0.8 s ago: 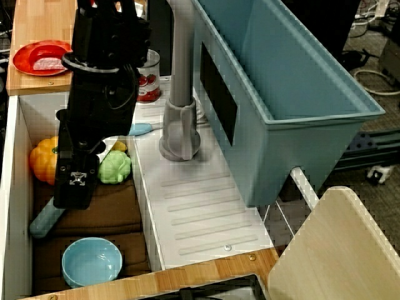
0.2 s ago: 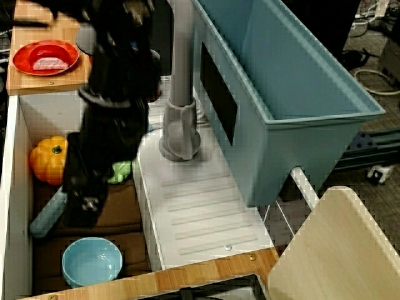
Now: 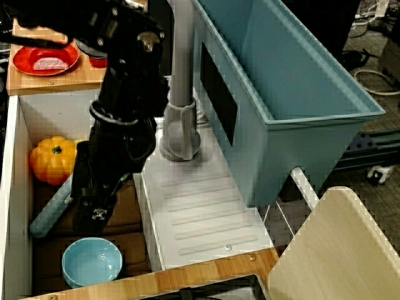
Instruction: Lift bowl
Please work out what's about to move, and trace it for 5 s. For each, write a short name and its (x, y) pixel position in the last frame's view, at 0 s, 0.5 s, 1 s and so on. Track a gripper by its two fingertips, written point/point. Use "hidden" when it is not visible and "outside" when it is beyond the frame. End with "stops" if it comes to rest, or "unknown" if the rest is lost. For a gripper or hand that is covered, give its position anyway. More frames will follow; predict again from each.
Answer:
black robot gripper: (89, 234)/(94, 201) (57, 249)/(65, 216) (54, 251)/(59, 218) (63, 260)/(65, 227) (78, 274)/(79, 242) (90, 287)/(90, 255) (91, 292)/(91, 261) (93, 294)/(93, 266) (101, 296)/(100, 270) (97, 295)/(98, 273) (90, 290)/(92, 280)

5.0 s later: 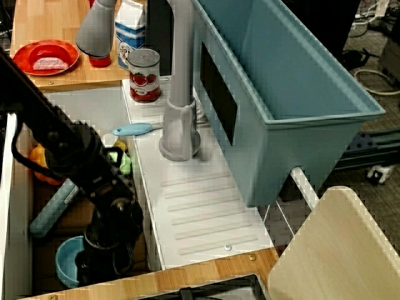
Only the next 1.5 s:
light blue bowl: (86, 262) (78, 237) (74, 207) (68, 156)
black robot gripper: (90, 290)/(92, 280) (85, 272)/(87, 261) (78, 244)/(79, 231) (67, 185)/(69, 173)

